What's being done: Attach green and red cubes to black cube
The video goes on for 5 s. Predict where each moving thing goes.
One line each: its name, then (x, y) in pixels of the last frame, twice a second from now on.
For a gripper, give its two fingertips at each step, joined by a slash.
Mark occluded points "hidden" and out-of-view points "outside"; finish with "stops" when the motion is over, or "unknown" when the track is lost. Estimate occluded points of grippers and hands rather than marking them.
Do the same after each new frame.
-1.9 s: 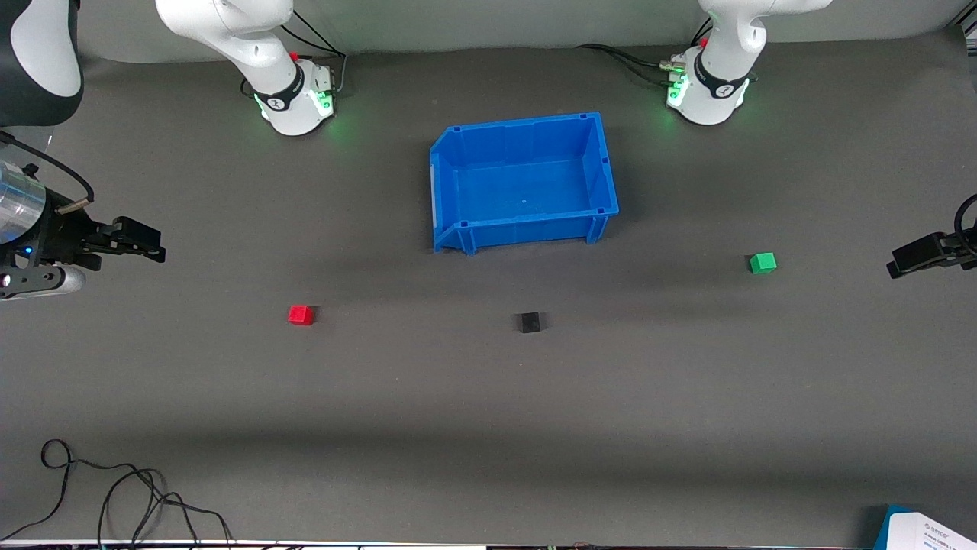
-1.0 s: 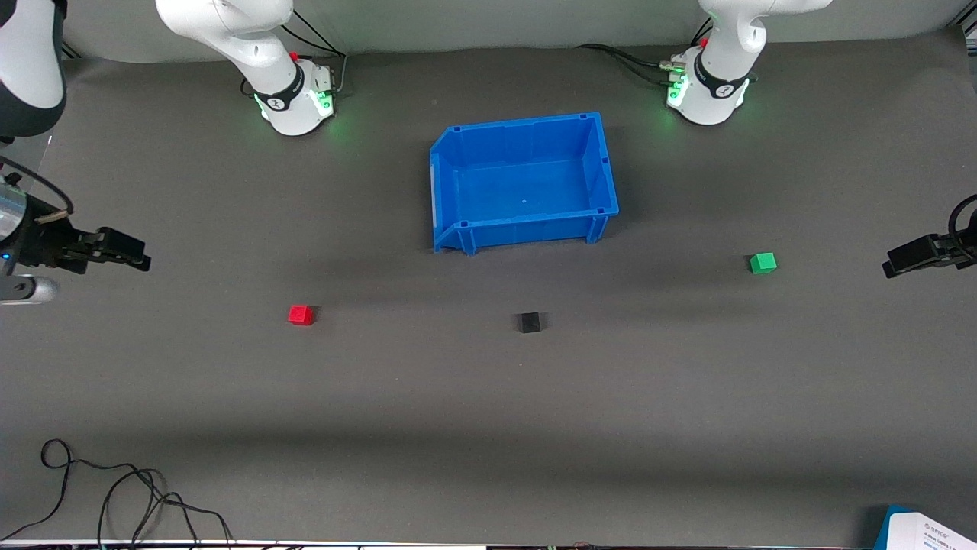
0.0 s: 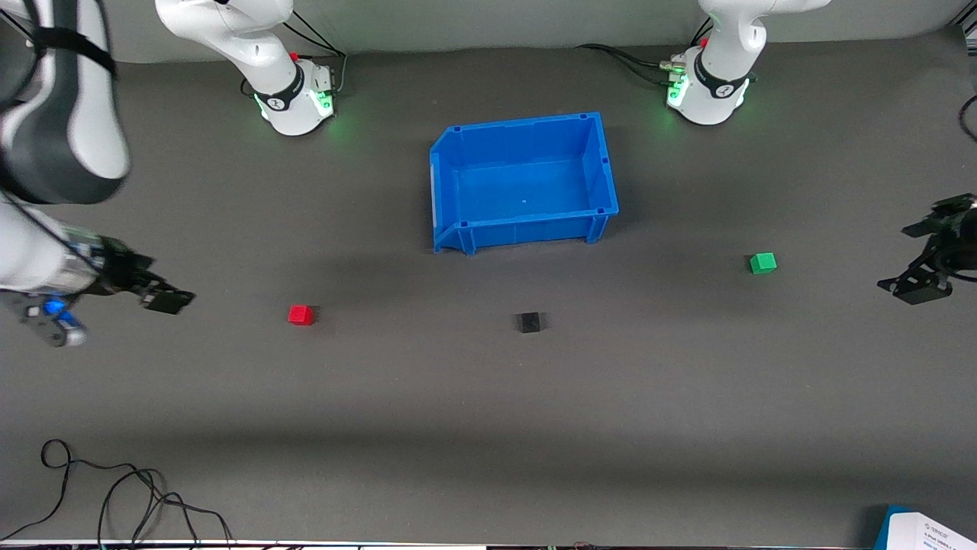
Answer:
red cube: (301, 315) (301, 315) (301, 315) (301, 315) (301, 315) (301, 315) (318, 321) (350, 334) (382, 347) (456, 354) (491, 346)
green cube: (762, 263) (762, 263) (762, 263) (762, 263) (762, 263) (762, 263) (762, 263) (763, 264) (763, 264) (769, 272) (728, 295)
robot's left gripper: (883, 284)/(905, 235) (860, 294)/(859, 245) (847, 283)/(834, 240) (818, 283)/(800, 247) (775, 284)/(762, 250) (774, 283)/(761, 249) (770, 283)/(758, 250) (771, 281)/(761, 251) (768, 275)/(764, 261) (775, 281)/(770, 267) (746, 305)/(741, 289)
robot's right gripper: (155, 266)/(192, 298) (223, 275)/(243, 316) (263, 284)/(272, 323) (280, 294)/(285, 331) (304, 303)/(308, 333) (301, 308)/(303, 333) (302, 310)/(304, 331) (312, 320)/(315, 336) (377, 337)/(378, 356) (453, 348)/(454, 366) (506, 335)/(506, 352)

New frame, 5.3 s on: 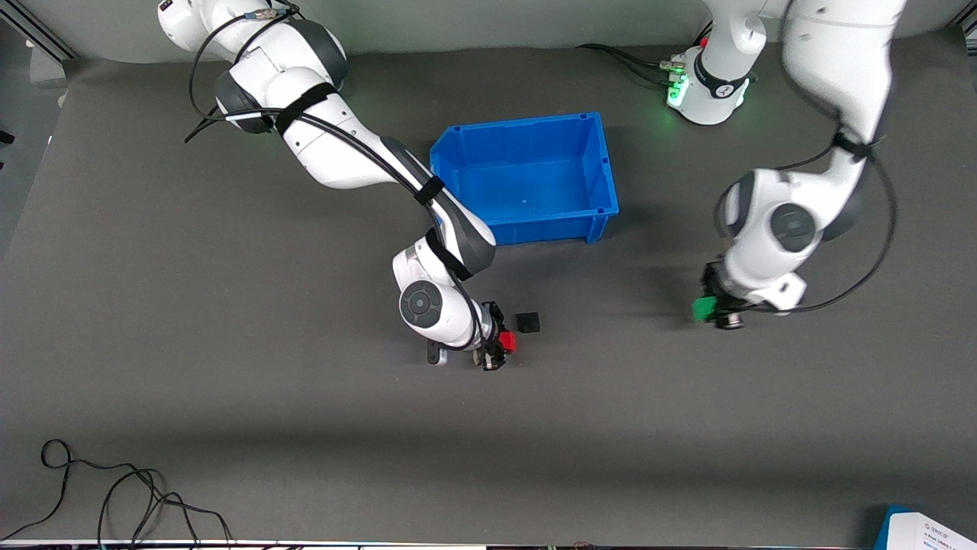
green cube: (704, 309) (635, 318) (589, 322) (557, 324) (547, 324) stops
robot's left gripper: (707, 319)/(703, 304) (639, 331)/(635, 314) (586, 333)/(583, 317) (560, 334)/(559, 318) (550, 334)/(549, 319) (548, 338)/(547, 312) (563, 350)/(559, 310) (628, 348)/(623, 299) (753, 326)/(770, 274) (802, 270)/(860, 244) (854, 241)/(920, 231)
robot's right gripper: (506, 335)/(507, 352) (508, 327)/(510, 344) (508, 317)/(510, 334) (509, 317)/(510, 334) (508, 316)/(509, 335) (498, 305)/(500, 345) (440, 309)/(450, 355) (318, 297)/(344, 339) (172, 276)/(216, 294) (141, 266)/(194, 270) (148, 270)/(201, 272)

